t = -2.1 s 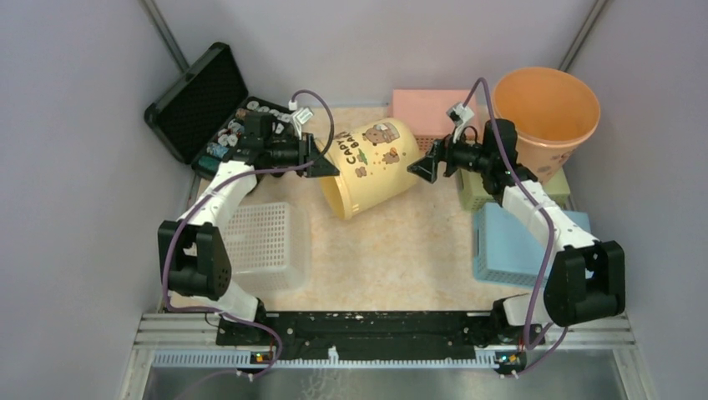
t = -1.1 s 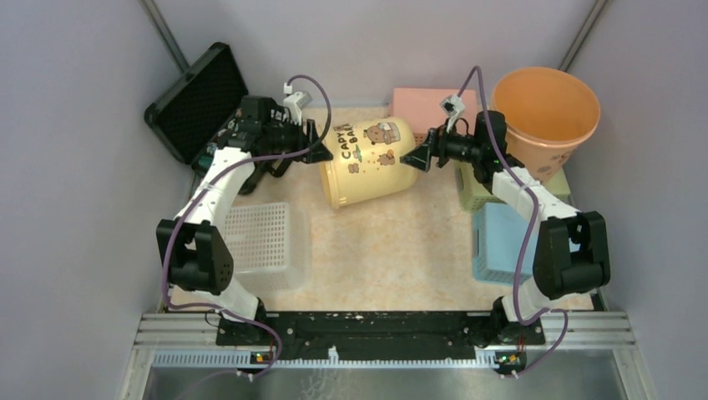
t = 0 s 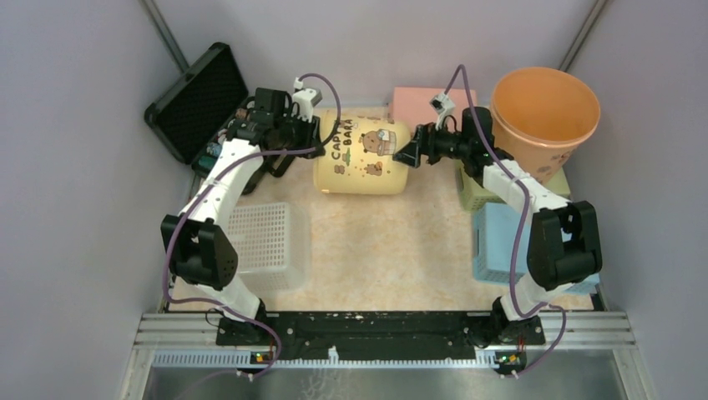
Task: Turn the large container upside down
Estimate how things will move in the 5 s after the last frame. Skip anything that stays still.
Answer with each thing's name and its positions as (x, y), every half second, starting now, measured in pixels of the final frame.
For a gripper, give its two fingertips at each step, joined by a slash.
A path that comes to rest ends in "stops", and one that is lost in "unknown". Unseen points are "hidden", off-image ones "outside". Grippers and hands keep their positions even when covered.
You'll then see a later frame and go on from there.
yellow capybara bucket: (362, 156) (362, 149) (365, 147) (380, 157) (394, 167) (393, 170) stops
robot's left gripper: (318, 150)/(325, 152) (314, 155)/(320, 156) (315, 156)/(324, 159) (331, 158)/(343, 165) (345, 140)/(363, 152) (344, 147)/(353, 152) (339, 145)/(354, 153) (340, 148)/(356, 156) (343, 149)/(351, 153) (339, 153)/(349, 158) (347, 158)/(355, 162)
robot's right gripper: (392, 157)/(408, 149) (389, 154)/(404, 151) (389, 144)/(402, 136) (383, 154)/(397, 140) (416, 147)/(444, 133) (421, 171)/(443, 160) (414, 172)/(433, 162) (412, 170)/(429, 163) (426, 164)/(450, 155) (421, 170)/(443, 165) (420, 189)/(439, 185)

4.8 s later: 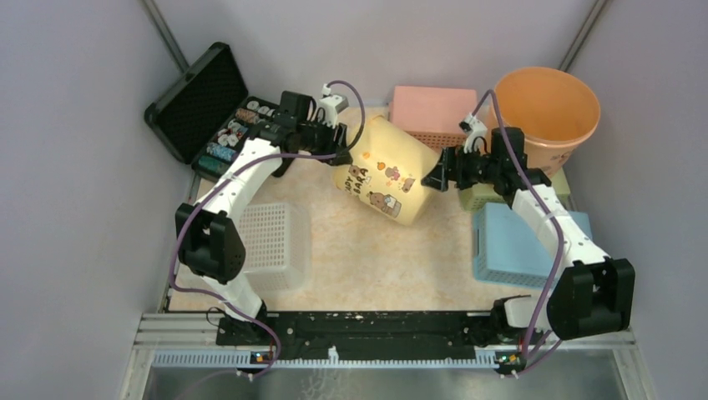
yellow capybara bucket: (387, 169) (388, 170) (384, 158) (381, 152) (378, 149) (373, 148) (368, 148) (358, 145) (351, 140) (357, 139) (357, 139)
robot's left gripper: (343, 156)/(353, 161) (346, 159)/(353, 163) (338, 158)/(346, 161) (332, 160)/(343, 164) (324, 172)/(336, 177) (317, 180)/(328, 184) (309, 182)/(327, 188) (305, 180)/(326, 187) (304, 179)/(325, 186) (307, 182)/(327, 187) (301, 147)/(322, 164)
robot's right gripper: (422, 181)/(443, 177) (418, 185)/(434, 183) (412, 166)/(429, 165) (405, 146)/(423, 143) (390, 134)/(406, 127) (375, 132)/(390, 123) (368, 137)/(381, 127) (363, 138)/(376, 129) (357, 134)/(370, 126) (354, 133)/(367, 125) (375, 137)/(384, 112)

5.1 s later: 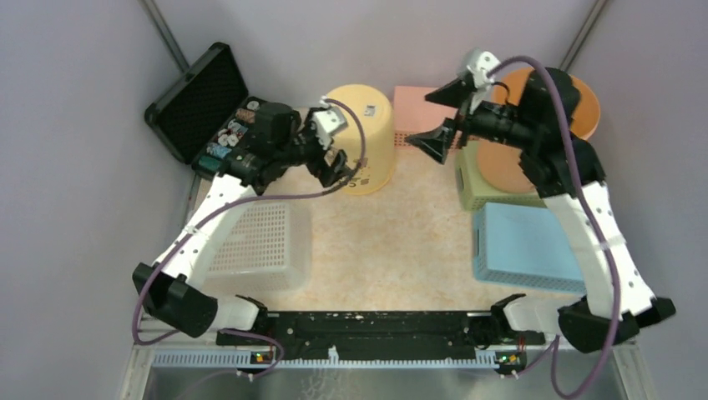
yellow capybara bucket: (357, 139) (355, 136) (353, 133) (350, 119) (346, 106) (342, 101) stops
large orange bucket: (540, 127) (540, 127) (540, 127) (540, 127) (540, 127) (540, 127) (541, 128) (538, 113) (474, 115) (408, 158) (401, 166)
robot's left gripper: (333, 142)/(350, 169) (353, 138)/(370, 167) (340, 121)/(358, 148) (332, 106)/(350, 132) (327, 88)/(346, 113) (330, 89)/(351, 113) (332, 88)/(358, 114) (333, 104)/(358, 129) (330, 120)/(354, 144) (283, 141)/(308, 156) (291, 169)/(312, 180)
robot's right gripper: (405, 136)/(424, 98) (474, 151)/(509, 121) (489, 156)/(525, 128) (497, 148)/(535, 122) (495, 149)/(530, 121) (492, 147)/(523, 122) (501, 133)/(509, 127) (505, 128)/(506, 127) (461, 128)/(462, 127) (415, 154)/(415, 154) (413, 156)/(413, 156)

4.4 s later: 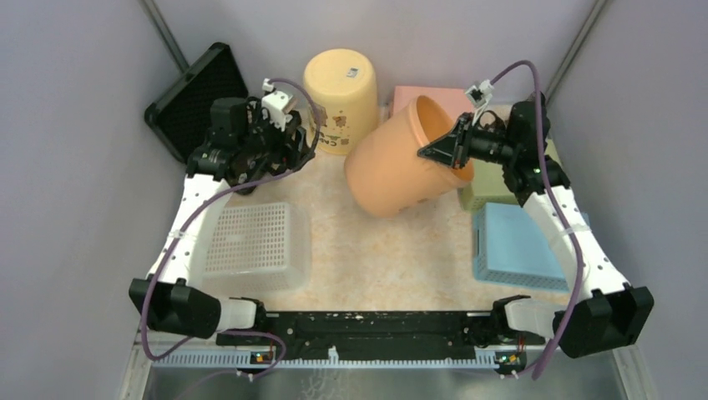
large orange bucket: (409, 156) (402, 165) (395, 173) (388, 182) (387, 187) (385, 191) (392, 185) (397, 179) (398, 176) (402, 174) (392, 178)
robot's left gripper: (288, 136)/(314, 153) (284, 165)/(307, 177) (309, 176)/(324, 183) (325, 172)/(337, 176) (337, 167)/(347, 171) (344, 163)/(354, 166) (345, 162)/(357, 167) (346, 160)/(359, 166) (344, 162)/(358, 167) (348, 169)/(358, 173) (350, 173)/(358, 174)
robot's right gripper: (420, 149)/(420, 149) (412, 157)/(412, 157) (415, 164)/(421, 162) (419, 171)/(434, 165) (427, 159)/(446, 153) (429, 167)/(444, 164) (432, 174)/(439, 173) (439, 177)/(443, 176) (438, 172)/(443, 171) (437, 160)/(444, 158) (436, 151)/(442, 150)

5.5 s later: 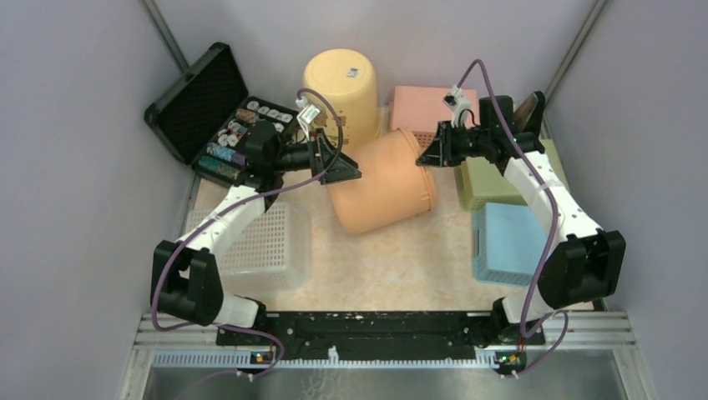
large orange bucket: (383, 181) (392, 182) (392, 182) (393, 182) (402, 179) (407, 180) (402, 185) (396, 188) (388, 194) (381, 204) (379, 212)
robot's left gripper: (358, 164)/(361, 172) (343, 150)/(351, 162) (335, 183)/(342, 191) (340, 191)/(344, 195) (348, 186)/(351, 188) (365, 191)/(366, 191) (367, 180)/(365, 184) (367, 176)/(365, 183) (369, 160)/(367, 172) (369, 162)/(372, 174) (368, 163)/(372, 176)
robot's right gripper: (418, 161)/(421, 160) (429, 157)/(432, 158) (431, 158)/(433, 158) (429, 157)/(431, 157) (433, 152)/(435, 153) (441, 142)/(443, 142) (439, 144)/(441, 145) (437, 149)/(439, 149) (431, 160)/(433, 161) (413, 176)/(414, 177) (415, 176)/(418, 176)

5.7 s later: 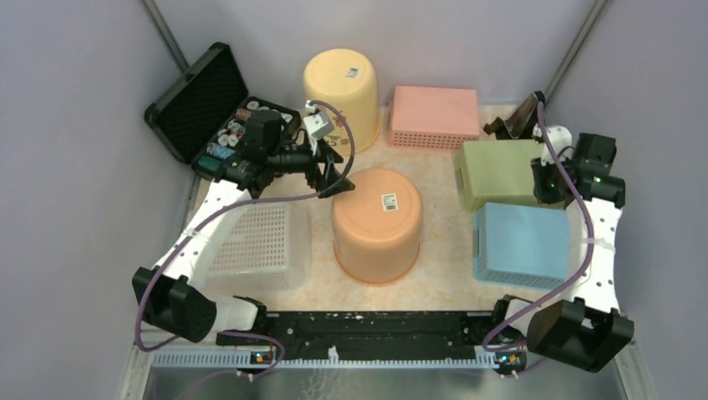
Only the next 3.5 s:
blue plastic basket: (533, 246) (533, 246) (532, 246) (522, 246) stops
robot's left gripper: (344, 160)/(355, 185) (336, 177)/(345, 205) (332, 179)/(341, 209) (331, 182)/(340, 212) (320, 187)/(330, 221) (308, 209)/(316, 249) (304, 224)/(309, 266) (303, 244)/(304, 288)
robot's right gripper: (536, 192)/(542, 190) (594, 234)/(601, 234) (599, 249)/(605, 249) (576, 237)/(581, 237) (582, 221)/(607, 217) (512, 218)/(545, 191) (459, 243)/(489, 204) (443, 261)/(472, 224)

